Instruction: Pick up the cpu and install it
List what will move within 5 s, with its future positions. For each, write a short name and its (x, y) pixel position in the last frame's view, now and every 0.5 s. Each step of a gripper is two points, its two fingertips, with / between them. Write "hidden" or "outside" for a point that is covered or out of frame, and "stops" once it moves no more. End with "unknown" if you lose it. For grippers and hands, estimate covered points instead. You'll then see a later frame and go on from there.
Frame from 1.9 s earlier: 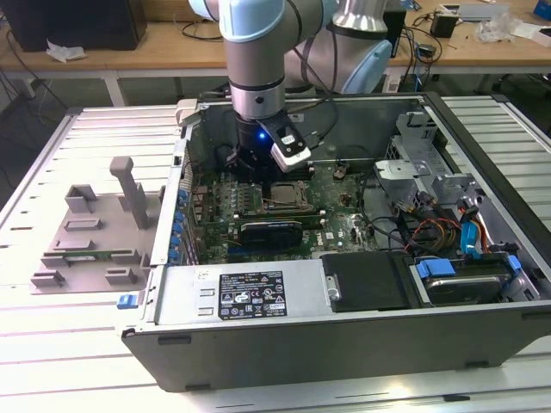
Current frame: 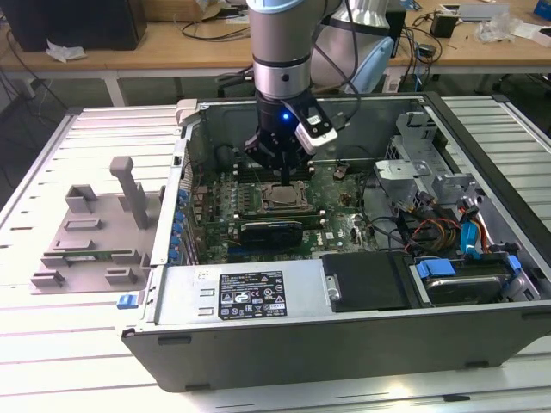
gripper: (286, 185)/(285, 185) (286, 184)/(285, 184) (286, 184)/(285, 184) (286, 184)/(285, 184) (273, 184)/(272, 184) (269, 184)/(269, 184) (269, 183)/(268, 183) (269, 177)/(268, 177) (269, 175)/(268, 175) (265, 175)/(265, 175) (255, 175)/(255, 175)

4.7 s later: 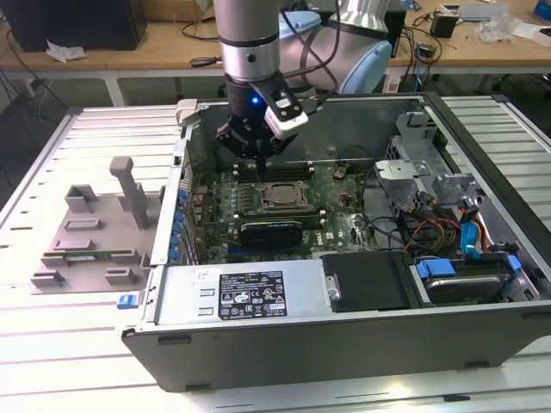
gripper: (261, 175)/(261, 175) (251, 175)/(251, 175) (246, 176)/(245, 176) (244, 175)/(243, 175) (243, 171)/(242, 171) (242, 168)/(242, 168) (241, 166)/(241, 166) (241, 162)/(241, 162) (242, 160)/(242, 160) (250, 160)/(250, 160) (262, 160)/(262, 160)

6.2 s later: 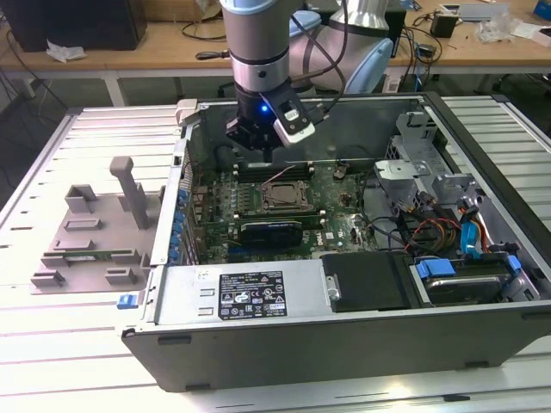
gripper: (270, 161)/(270, 161) (274, 165)/(274, 165) (276, 169)/(276, 169) (279, 171)/(279, 171) (281, 172)/(280, 172) stops

